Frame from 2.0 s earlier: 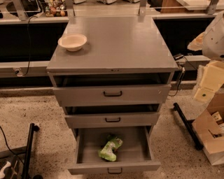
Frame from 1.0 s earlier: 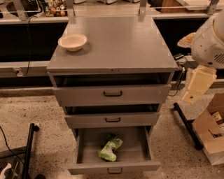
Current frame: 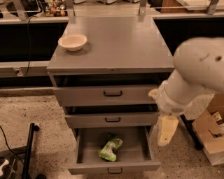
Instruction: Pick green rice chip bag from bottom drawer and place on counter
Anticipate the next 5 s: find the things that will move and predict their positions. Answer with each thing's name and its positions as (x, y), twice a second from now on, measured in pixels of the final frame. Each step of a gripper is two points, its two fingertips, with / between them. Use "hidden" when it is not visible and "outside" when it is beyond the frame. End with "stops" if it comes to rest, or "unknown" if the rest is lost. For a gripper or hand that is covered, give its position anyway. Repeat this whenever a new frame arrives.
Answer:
robot gripper with yellow fingers: (149, 94)/(162, 145) (143, 99)/(158, 147) (133, 113)/(151, 156) (127, 126)/(148, 167) (126, 127)/(148, 168) (120, 123)/(140, 162) (119, 120)/(138, 157) (117, 122)/(138, 156) (118, 123)/(140, 151) (115, 126)/(139, 152) (110, 127)/(134, 152)

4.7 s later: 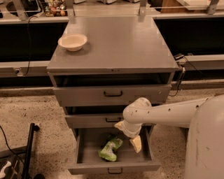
robot gripper with yellow fingers: (114, 126)/(138, 152) (108, 128)/(132, 152) (106, 129)/(130, 151) (105, 129)/(128, 151) (105, 130)/(126, 151) (104, 131)/(125, 152) (100, 134)/(122, 152) (99, 136)/(119, 153) (100, 138)/(119, 153) (102, 140)/(119, 152) (104, 142)/(117, 152)

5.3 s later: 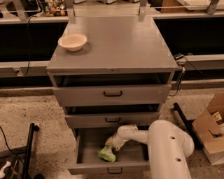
green rice chip bag: (109, 149) (109, 149) (113, 149) (118, 149) (123, 146) (127, 140) (132, 131) (135, 113) (137, 95) (137, 87) (138, 86)
robot gripper with yellow fingers: (105, 144)/(114, 151) (108, 144)/(116, 150) (113, 143)/(121, 150) (119, 143)/(127, 150) (123, 140)/(131, 146) (127, 134)/(136, 140) (132, 124)/(141, 131) (135, 107)/(146, 114) (137, 88)/(148, 96) (136, 77)/(148, 86) (137, 77)/(149, 86)

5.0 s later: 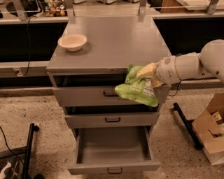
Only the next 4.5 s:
green rice chip bag: (138, 86) (137, 75) (135, 59) (127, 45) (126, 39) (128, 38) (131, 41) (130, 42) (130, 43) (132, 46)
robot gripper with yellow fingers: (137, 77)/(149, 86) (135, 65)/(148, 74) (132, 48)/(146, 56) (125, 35)/(139, 43) (125, 29)/(138, 38) (128, 28)/(139, 37) (129, 32)/(142, 41) (128, 33)/(141, 41) (125, 29)/(142, 43) (120, 23)/(144, 46)

